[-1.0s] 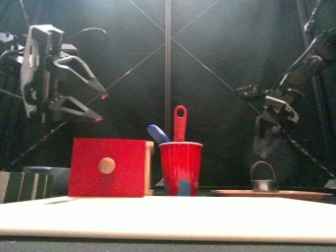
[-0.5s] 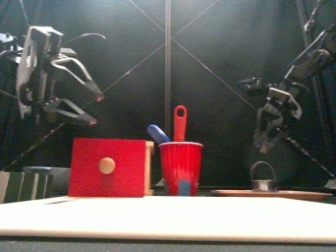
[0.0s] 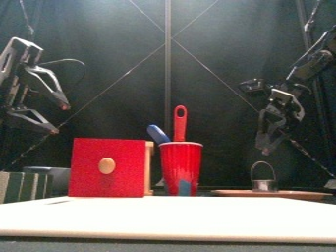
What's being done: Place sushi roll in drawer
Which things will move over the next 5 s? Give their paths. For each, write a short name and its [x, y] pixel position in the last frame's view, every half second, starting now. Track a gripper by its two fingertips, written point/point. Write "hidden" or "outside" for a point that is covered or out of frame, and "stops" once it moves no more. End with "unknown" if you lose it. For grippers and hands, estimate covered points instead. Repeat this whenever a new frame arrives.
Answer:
green toy sushi roll: [23, 187] [23, 187] [23, 187] [23, 187] [23, 187] [23, 187] [23, 187] [23, 187] [23, 187] [24, 184] [35, 147]
robot's left gripper: [58, 135]/[71, 103] [55, 147]/[70, 120] [55, 153]/[70, 128] [81, 96]/[88, 67] [64, 103]/[80, 84] [25, 143]/[51, 128] [13, 154]/[44, 135] [5, 167]/[38, 153] [16, 180]/[50, 173] [20, 179]/[49, 173] [35, 140]/[56, 130]
robot's right gripper: [256, 141]/[263, 147] [258, 143]/[264, 149] [258, 143]/[264, 149] [257, 143]/[264, 149] [257, 142]/[263, 149] [255, 145]/[262, 152] [257, 149]/[263, 155] stops

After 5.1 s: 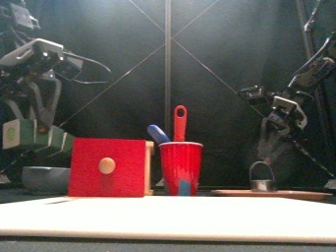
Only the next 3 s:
green toy sushi roll: [38, 137] [58, 114] [89, 114] [106, 118] [106, 131] [109, 138] [110, 143]
robot's left gripper: [41, 132]/[60, 120] [60, 110]/[74, 96] [88, 109]/[101, 97] [105, 112]/[112, 102] [105, 125]/[111, 116] [109, 131]/[115, 123] [115, 133]/[121, 126]

